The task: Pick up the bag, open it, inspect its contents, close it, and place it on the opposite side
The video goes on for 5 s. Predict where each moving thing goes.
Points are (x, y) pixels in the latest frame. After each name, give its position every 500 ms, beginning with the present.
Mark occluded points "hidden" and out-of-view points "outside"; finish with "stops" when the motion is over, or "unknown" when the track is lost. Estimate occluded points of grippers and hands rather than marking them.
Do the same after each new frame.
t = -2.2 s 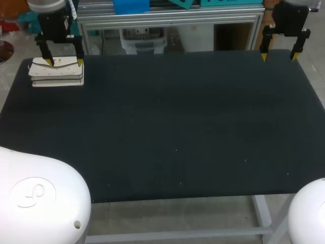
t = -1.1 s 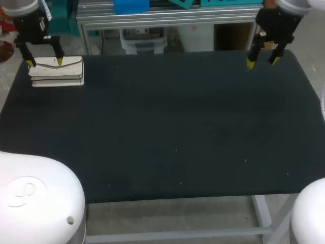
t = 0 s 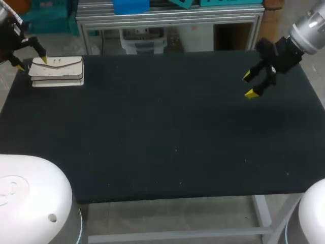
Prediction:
white handbag: (57, 72) (57, 72) (57, 72) (61, 73) (71, 76) (83, 81) (87, 83) (112, 94) (139, 104) (156, 109) (165, 115)
robot's left gripper: (33, 63) (25, 66) (29, 67) (33, 71) (46, 76) (62, 77) (63, 79) (89, 95) (114, 104) (131, 112) (140, 118)
robot's right gripper: (248, 86) (232, 91) (219, 102) (216, 103) (215, 108) stops

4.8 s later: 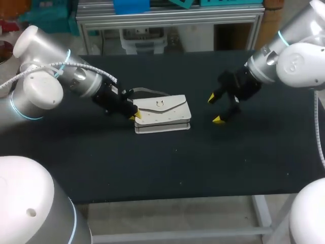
robot's left gripper: (137, 115) (142, 119) (128, 113) (119, 100) (121, 98) (124, 98) (130, 101) (132, 104) (129, 109) (132, 110) (140, 108)
robot's right gripper: (214, 110) (214, 110) (213, 106) (206, 106) (203, 109) (189, 113) (189, 117) (188, 114) (184, 112) (184, 115) (180, 120)

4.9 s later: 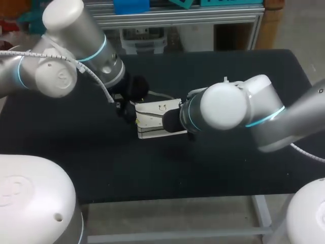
robot's left gripper: (138, 109) (139, 111) (144, 114) (148, 115) (150, 111) (150, 105) (147, 92) (148, 100) (152, 98) (155, 96) (154, 95)

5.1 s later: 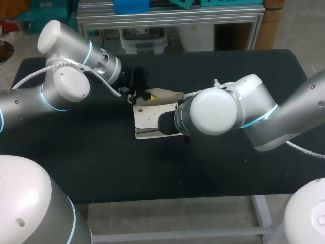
white handbag: (159, 114) (157, 111) (160, 106) (161, 105) (162, 101) (164, 101) (161, 97) (162, 98) (163, 100) (162, 98) (161, 98)
robot's left gripper: (154, 95) (153, 90) (155, 82) (154, 81) (155, 76) (156, 75) stops
robot's right gripper: (178, 121) (174, 119) (179, 108) (182, 101) (182, 92) (179, 86) (174, 95) (176, 97) (178, 88) (174, 91) (175, 97)

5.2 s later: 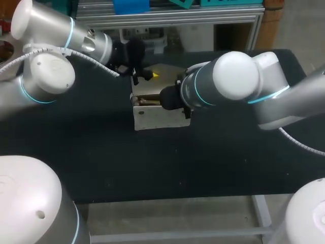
white handbag: (161, 98) (161, 99) (161, 99) (162, 100) (162, 101) (162, 100) (162, 100) (163, 104) (164, 108) stops
robot's left gripper: (155, 73) (153, 73) (153, 74) (154, 75) (154, 75) (154, 75) (154, 75) (156, 76) (156, 81) (162, 76) (161, 83)
robot's right gripper: (175, 98) (173, 100) (173, 104) (173, 104) (173, 104) (173, 103) (172, 100) (172, 94) (175, 96) (180, 106) (180, 111)

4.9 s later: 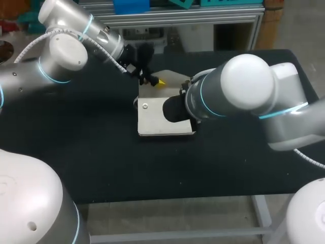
white handbag: (166, 105) (165, 108) (164, 110) (163, 111) (163, 112) (163, 112) (163, 113) (162, 115) stops
robot's left gripper: (161, 82) (159, 87) (159, 92) (160, 93) (161, 94) (160, 94) (160, 94) (159, 101) (155, 99) (155, 96) (154, 96)
robot's right gripper: (180, 110) (179, 118) (182, 128) (184, 126) (184, 124) (180, 123) stops

